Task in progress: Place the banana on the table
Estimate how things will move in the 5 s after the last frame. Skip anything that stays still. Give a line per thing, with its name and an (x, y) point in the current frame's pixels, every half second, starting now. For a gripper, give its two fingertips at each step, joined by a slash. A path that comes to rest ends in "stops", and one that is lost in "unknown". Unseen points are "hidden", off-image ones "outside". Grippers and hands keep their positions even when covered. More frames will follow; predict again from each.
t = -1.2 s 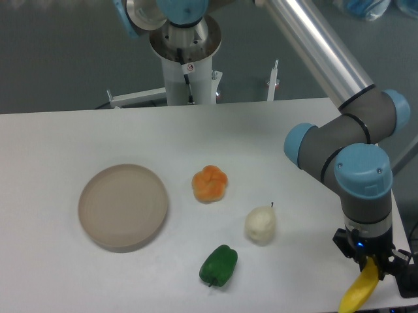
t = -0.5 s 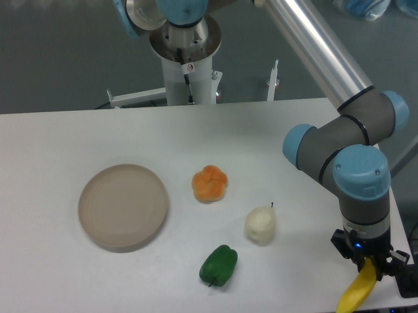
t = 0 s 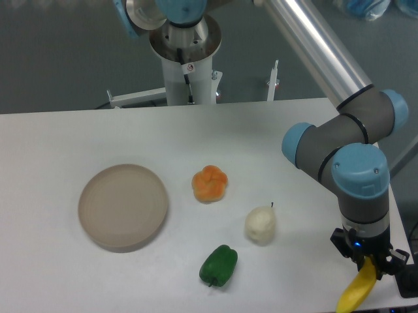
yellow banana: (361, 276) (350, 255) (337, 211) (321, 185) (305, 166) (295, 166) (292, 169) stops
gripper: (379, 275)/(367, 269) (371, 258)/(359, 253) (348, 210)/(337, 205) (347, 174)/(339, 168) (316, 163)/(309, 158) (305, 167)/(297, 162) (302, 171)/(295, 165) (301, 173)/(294, 168) (300, 174)/(293, 168) (305, 176)/(291, 166) (322, 185)/(295, 165)

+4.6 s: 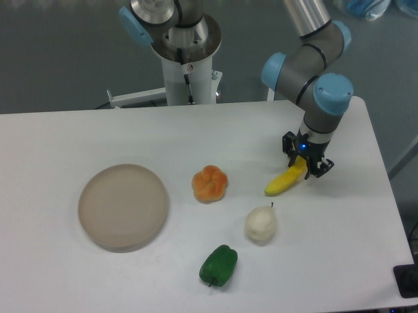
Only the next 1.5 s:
gripper: (307, 177)/(291, 165) (327, 187)/(298, 168) (341, 204)/(307, 186) (345, 220)/(308, 203)

